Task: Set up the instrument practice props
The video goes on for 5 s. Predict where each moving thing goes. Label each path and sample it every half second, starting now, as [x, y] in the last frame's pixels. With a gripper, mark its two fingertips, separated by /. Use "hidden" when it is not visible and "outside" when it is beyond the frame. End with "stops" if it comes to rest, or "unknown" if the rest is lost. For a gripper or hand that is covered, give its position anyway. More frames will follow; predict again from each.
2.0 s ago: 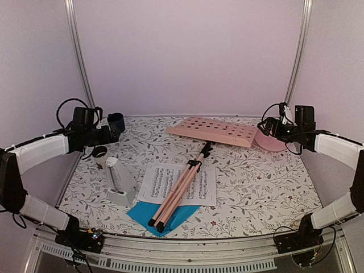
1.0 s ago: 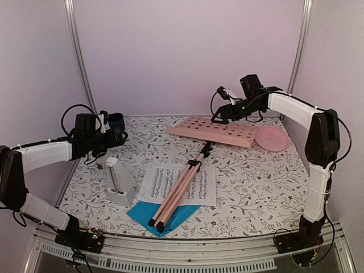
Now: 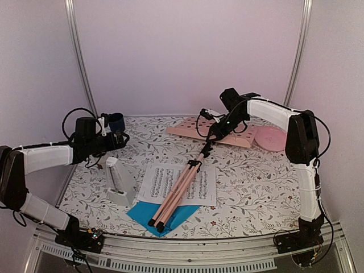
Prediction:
pink music stand: [200, 155] [201, 153] [204, 149] [212, 109] [220, 81] [221, 60] [212, 56] [205, 54] [201, 56] [197, 58] [193, 60]
robot's left gripper: [113, 142]/[129, 137] [113, 142]/[129, 137] [111, 136]/[127, 131] [108, 124]/[125, 119] [119, 111]/[137, 112] [160, 110]/[170, 118] [188, 109]/[192, 116] [196, 108]/[198, 111] [193, 110]/[195, 114] [188, 110]/[190, 113] [188, 110]/[189, 112]
robot's right gripper: [207, 141]/[210, 139] [210, 140]/[210, 140] [212, 130]/[212, 130] [223, 94]/[223, 94] [233, 76]/[234, 76] [229, 62]/[229, 61] [217, 65]/[218, 64] [210, 65]/[210, 64] [204, 72]/[204, 72] [202, 73]/[202, 73] [198, 71]/[202, 57]

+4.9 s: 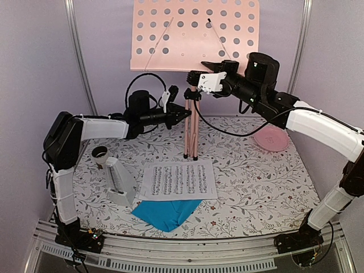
pink music stand: [194, 60] [192, 61] [191, 61] [191, 61] [191, 61] [191, 61] [194, 62] [196, 63] [200, 63] [206, 62] [211, 61]
robot's left gripper: [188, 110]/[189, 112] [187, 110]/[188, 112] [186, 110]/[188, 111] [186, 110]/[187, 111] [186, 110]/[187, 111] [186, 110]/[188, 111] [186, 110]/[187, 111] [189, 110]/[190, 112] [193, 109]/[194, 111] [199, 109]/[200, 111] [198, 110]/[199, 112]
robot's right gripper: [200, 71]/[202, 62] [197, 73]/[208, 47] [213, 89]/[233, 61] [199, 126]/[211, 116] [192, 117]/[201, 111] [193, 117]/[197, 115] [196, 116]/[197, 115] [202, 117]/[204, 116] [212, 116]/[213, 115] [222, 117]/[223, 116] [220, 119]/[222, 117]

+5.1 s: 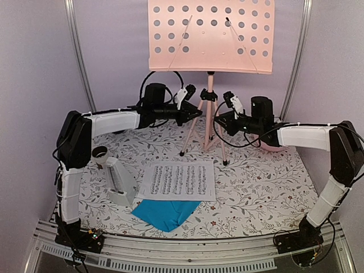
pink music stand: [210, 60] [214, 61] [225, 60] [221, 60] [220, 61] [220, 61] [218, 63] [218, 59] [219, 60] [222, 60] [219, 60]
robot's left gripper: [197, 109]/[198, 111] [179, 103]/[183, 108] [169, 105]/[175, 114] [185, 123]/[191, 134] [195, 127]/[199, 137] [200, 134]/[201, 135] [200, 134]/[200, 136] [199, 134]/[200, 135] [195, 135]/[195, 137] [188, 138]/[189, 140] [181, 137]/[182, 139]
robot's right gripper: [219, 118]/[220, 117] [222, 116]/[223, 115] [226, 114]/[228, 113] [224, 115]/[225, 114] [223, 115]/[225, 114] [220, 118]/[227, 115] [222, 143]/[231, 138] [221, 143]/[224, 141] [223, 144]/[224, 143] [228, 152]/[229, 151] [225, 157]/[227, 155]

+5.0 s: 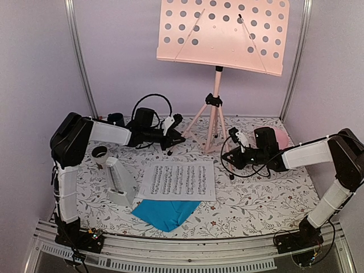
pink music stand: [219, 60] [211, 58] [209, 58] [206, 62] [207, 65] [204, 64] stops
robot's left gripper: [181, 137]/[182, 139] [178, 137]/[179, 139] [178, 137]/[179, 138] [176, 141]/[177, 142] [173, 140]/[176, 143] [150, 144]/[162, 147] [151, 132]/[165, 138] [149, 127]/[164, 134] [148, 129]/[162, 136] [149, 138]/[163, 146] [150, 125]/[165, 133]
robot's right gripper: [225, 156]/[227, 155] [224, 156]/[226, 154] [222, 157]/[224, 156] [221, 161]/[223, 160] [226, 174]/[233, 174] [233, 172]/[244, 173] [225, 189]/[232, 192] [212, 192]/[218, 197] [213, 193]/[213, 193] [215, 184]/[216, 184] [196, 178]/[204, 174]

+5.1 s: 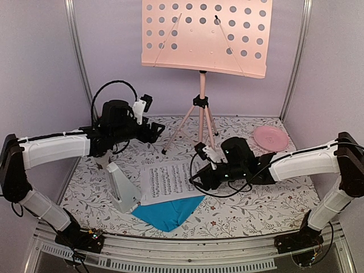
white sheet music: [173, 181] [174, 180] [177, 178] [178, 175] [177, 170] [175, 164] [174, 153] [173, 138] [172, 142] [172, 145] [170, 145]
blue sheet: [168, 205] [168, 205] [170, 203] [172, 199] [172, 192] [175, 184] [179, 187] stops
robot's left gripper: [148, 121]/[164, 128] [141, 119]/[157, 125] [139, 119]/[155, 125] [139, 120]/[155, 126] [138, 118]/[154, 124] [129, 108]/[147, 114] [135, 113]/[149, 122] [115, 108]/[129, 109] [143, 116]/[158, 114] [162, 113]/[179, 108] [158, 124]/[173, 118]
robot's right gripper: [190, 181]/[198, 174] [174, 199]/[180, 186] [168, 202]/[172, 189] [168, 198]/[170, 189] [170, 184]/[170, 184] [176, 160]/[176, 160] [182, 156]/[182, 155] [192, 130]/[193, 130] [189, 121]/[190, 120] [175, 131]/[176, 130] [172, 132]/[172, 132]

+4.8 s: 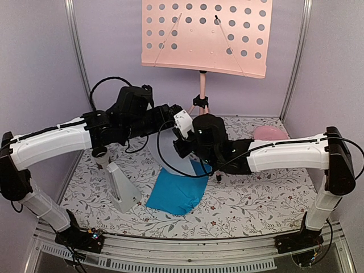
white sheet music: [171, 146] [168, 144] [166, 137] [171, 133] [183, 142] [187, 138] [187, 127] [188, 128] [190, 129] [193, 130] [205, 76]
robot's left gripper: [160, 121]/[176, 115] [160, 125]/[165, 123] [160, 120]/[160, 120] [159, 132]/[159, 133] [156, 152]/[156, 152] [158, 136]/[157, 151] [148, 120]/[152, 130] [149, 112]/[149, 113] [153, 110]/[153, 110] [160, 113]/[160, 113] [134, 63]/[141, 67]
robot's right gripper: [173, 131]/[173, 131] [169, 133]/[169, 133] [165, 155]/[181, 135] [208, 136]/[213, 114] [216, 144]/[213, 121] [210, 134]/[210, 134] [212, 125]/[212, 124] [211, 127]/[211, 127] [212, 132]/[211, 125] [213, 121]/[213, 121] [226, 64]/[227, 63]

